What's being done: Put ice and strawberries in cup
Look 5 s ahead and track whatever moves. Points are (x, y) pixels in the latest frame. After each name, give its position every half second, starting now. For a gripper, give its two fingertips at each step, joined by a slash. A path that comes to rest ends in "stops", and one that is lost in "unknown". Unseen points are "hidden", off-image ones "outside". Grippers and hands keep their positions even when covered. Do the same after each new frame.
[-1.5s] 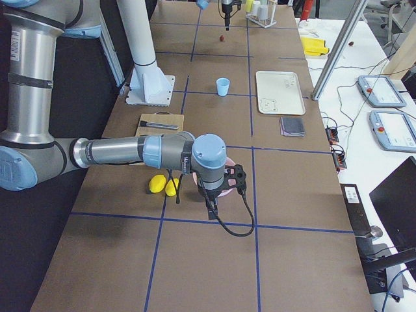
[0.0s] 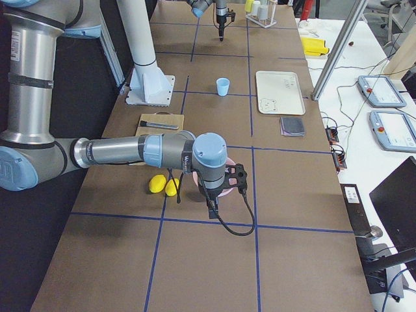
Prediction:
small red strawberry: (222, 38) (222, 35) (222, 31) (222, 27) (221, 41) (221, 54) (223, 67) (224, 80) hidden hidden hidden
right gripper: (221, 41)/(222, 38) (221, 37)/(222, 34) (221, 32)/(222, 30) (222, 28)/(222, 26) (221, 42)/(221, 40) (222, 54)/(222, 52) (223, 65)/(223, 62) (225, 76)/(225, 72) (228, 65)/(228, 62) (232, 48)/(232, 45) (236, 31)/(236, 28)

